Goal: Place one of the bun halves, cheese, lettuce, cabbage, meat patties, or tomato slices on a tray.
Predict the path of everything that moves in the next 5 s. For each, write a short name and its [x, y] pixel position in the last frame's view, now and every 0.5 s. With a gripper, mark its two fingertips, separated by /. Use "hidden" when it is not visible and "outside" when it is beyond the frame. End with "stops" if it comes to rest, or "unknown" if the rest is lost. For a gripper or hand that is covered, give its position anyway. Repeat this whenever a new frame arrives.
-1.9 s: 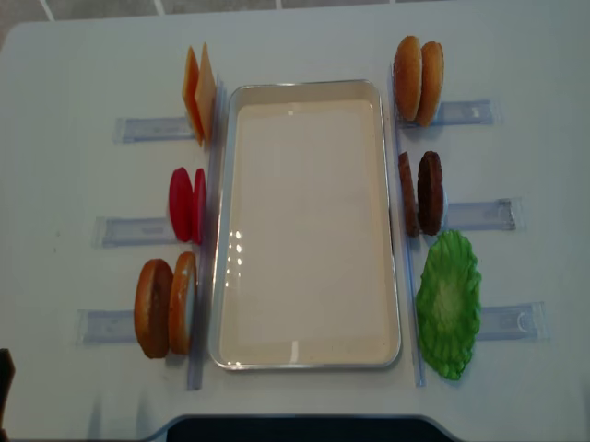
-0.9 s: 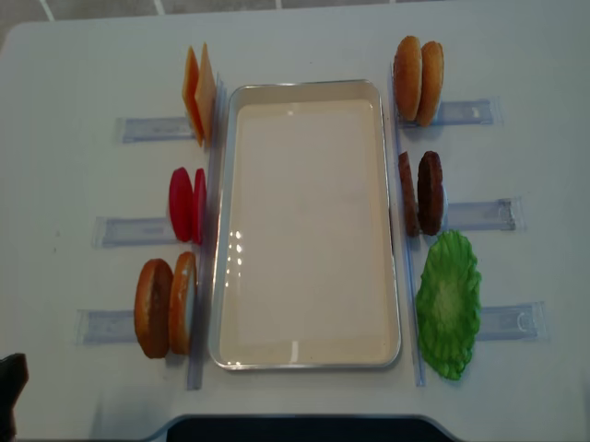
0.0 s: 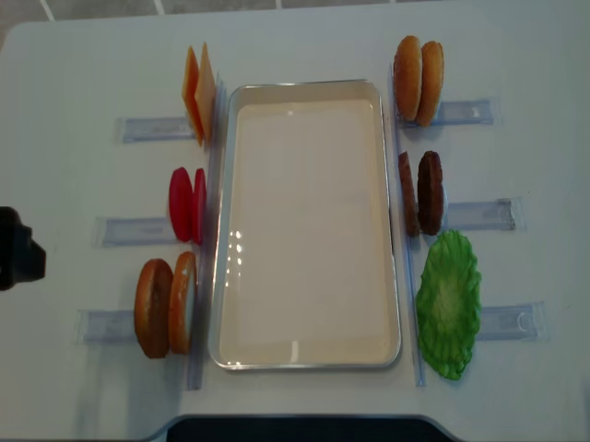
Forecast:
bun half with white cut face: [183, 303] [183, 303] [183, 303] [183, 303] [183, 303] [183, 303] [183, 303] [182, 303] [179, 305] [180, 287] [190, 275]
robot's left gripper: outside/[31, 267] outside/[45, 250] [71, 271]/[127, 266] [137, 294]/[192, 291] [151, 287]/[204, 284] [155, 292]/[207, 289] [158, 298]/[210, 296] [160, 306]/[197, 305] [166, 310]/[181, 310] [164, 290]/[179, 290] [177, 276]/[192, 275]

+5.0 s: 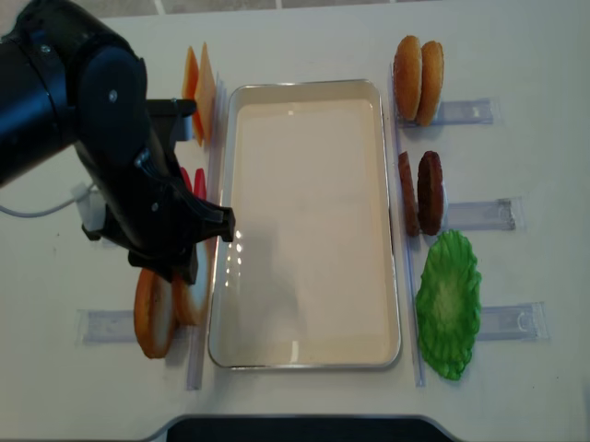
bun half with white cut face: [190, 275] [196, 278] [247, 260] [294, 253] [312, 260] [318, 264] [313, 271] [306, 279] [301, 286] stops
robot's left gripper: [177, 276]/[192, 275] [183, 280]/[198, 278] [237, 251]/[250, 248] [298, 246]/[310, 243] [320, 254]/[331, 250] [326, 259]/[338, 255] [315, 266]/[347, 256] [291, 278]/[343, 265] [274, 276]/[328, 267] [242, 249]/[299, 247] [239, 231]/[296, 230]

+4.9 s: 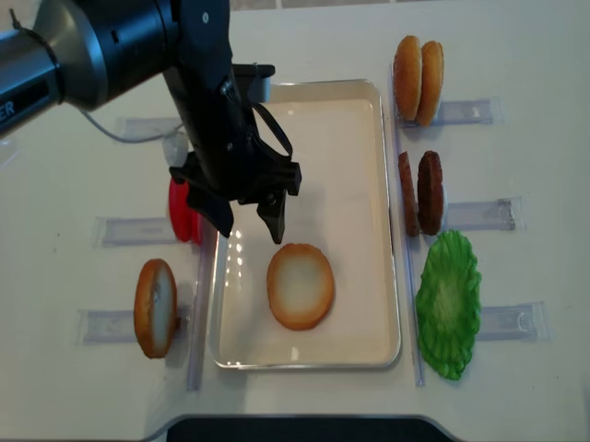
robot's left gripper: [239, 231]/[296, 230] [206, 198]/[264, 196] [136, 159]/[195, 153] [54, 133]/[116, 121] outside/[56, 102] outside/[24, 227] outside/[37, 316] outside/[25, 334] outside/[29, 341] outside/[19, 340] outside

